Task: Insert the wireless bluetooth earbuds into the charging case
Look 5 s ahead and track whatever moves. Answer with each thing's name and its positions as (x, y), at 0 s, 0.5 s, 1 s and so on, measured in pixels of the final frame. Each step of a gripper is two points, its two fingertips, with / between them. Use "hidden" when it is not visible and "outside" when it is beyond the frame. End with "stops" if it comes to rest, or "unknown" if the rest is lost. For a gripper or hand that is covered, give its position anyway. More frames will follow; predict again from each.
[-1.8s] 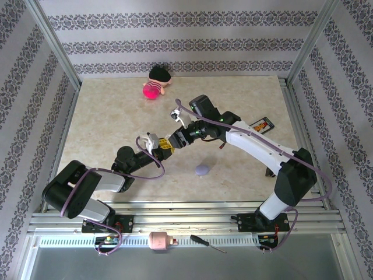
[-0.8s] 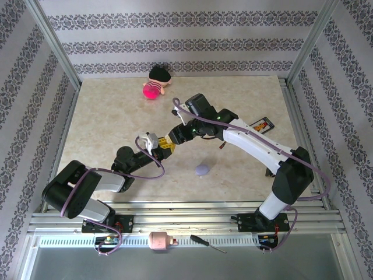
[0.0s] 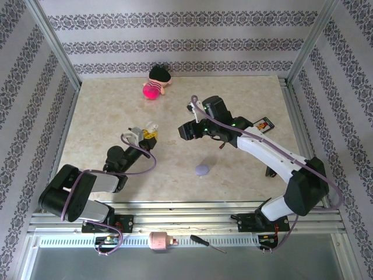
white charging case: (152, 127) (120, 114) (113, 112) (113, 112) (114, 112) (117, 113) (134, 117) (151, 121) (153, 126) stops
robot's left gripper: (153, 130)/(155, 132) (121, 116)/(124, 116) (113, 114)/(116, 114) (113, 114)/(116, 114) (115, 114)/(117, 115) (117, 115)/(120, 115) (134, 118)/(136, 119) (152, 124)/(154, 126) (154, 129)/(156, 131) stops
robot's right gripper: (180, 131)/(190, 125) (154, 149)/(163, 142) (136, 151)/(144, 143) (136, 149)/(141, 144) (141, 148)/(144, 145) (152, 147)/(154, 145) (178, 148)/(180, 146) (198, 148)/(204, 146) (193, 146)/(203, 147) (191, 151)/(200, 152) (193, 149)/(202, 151)

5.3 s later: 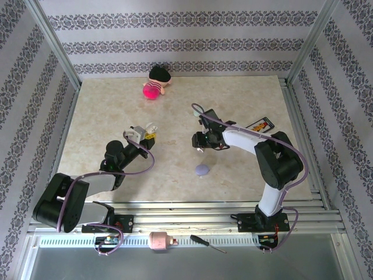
white charging case: (152, 128) (150, 131) (150, 133) (151, 133) (151, 134) (152, 134) (157, 131) (162, 129) stops
robot's left gripper: (152, 132)/(154, 133) (151, 134)/(153, 136) (151, 136)/(153, 137) (151, 136)/(154, 138) (151, 137)/(154, 138) (153, 138)/(155, 139) (158, 136)/(160, 138) (163, 133)/(165, 135) stops
robot's right gripper: (196, 144)/(204, 144) (195, 144)/(204, 140) (197, 149)/(204, 144) (196, 151)/(202, 147) (197, 152)/(201, 148) (198, 151)/(200, 149) (192, 138)/(195, 136) (169, 132)/(171, 131) (162, 129)/(164, 128) stops

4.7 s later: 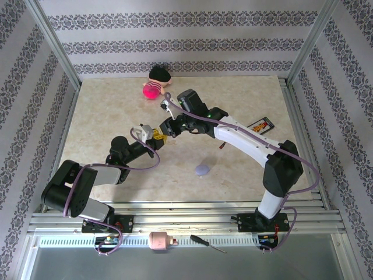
white charging case: (163, 129) (163, 129) hidden (166, 134) (167, 135) (168, 138) (170, 143) (169, 145) (169, 145) (176, 144) (186, 143)
robot's left gripper: (164, 132)/(166, 134) (164, 132)/(166, 134) (164, 132)/(166, 135) (166, 135)/(168, 138) (167, 136)/(169, 139) (167, 137)/(169, 140) (170, 144)/(170, 147) (170, 146)/(171, 149) (170, 146)/(171, 149) (168, 139)/(173, 154) (162, 137)/(172, 158)
robot's right gripper: (161, 128)/(163, 127) (160, 131)/(164, 128) (161, 128)/(170, 122) (163, 122)/(174, 119) (164, 127)/(175, 123) (169, 132)/(178, 126) (178, 147)/(179, 132) (174, 147)/(174, 137) (173, 147)/(172, 143) (177, 141)/(177, 139) (192, 136)/(194, 136)

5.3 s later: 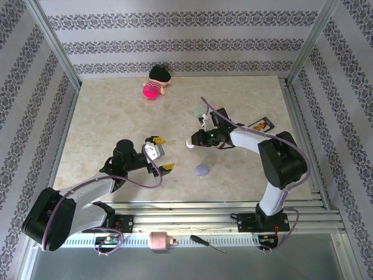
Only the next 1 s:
robot's left gripper: (165, 143)/(173, 163) (154, 136)/(168, 152) (124, 132)/(144, 139)
robot's right gripper: (192, 142)/(194, 142) (196, 139)/(204, 140) (228, 120)/(247, 120)

